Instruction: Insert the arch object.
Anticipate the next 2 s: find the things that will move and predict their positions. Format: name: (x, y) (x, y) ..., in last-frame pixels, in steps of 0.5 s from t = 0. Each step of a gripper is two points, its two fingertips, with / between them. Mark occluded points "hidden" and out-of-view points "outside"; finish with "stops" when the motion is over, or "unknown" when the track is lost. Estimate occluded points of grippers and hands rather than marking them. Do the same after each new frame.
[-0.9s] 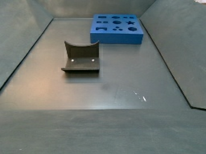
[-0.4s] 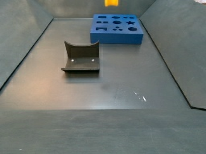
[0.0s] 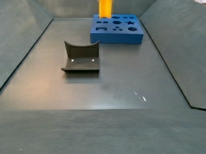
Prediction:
orange arch peg: (105, 5) (102, 17) (102, 17) (102, 18) (102, 26)
robot gripper: (98, 2)/(113, 2) (96, 14)/(109, 14) (95, 15)/(109, 15) (95, 16)/(109, 16) (96, 24)/(108, 24)

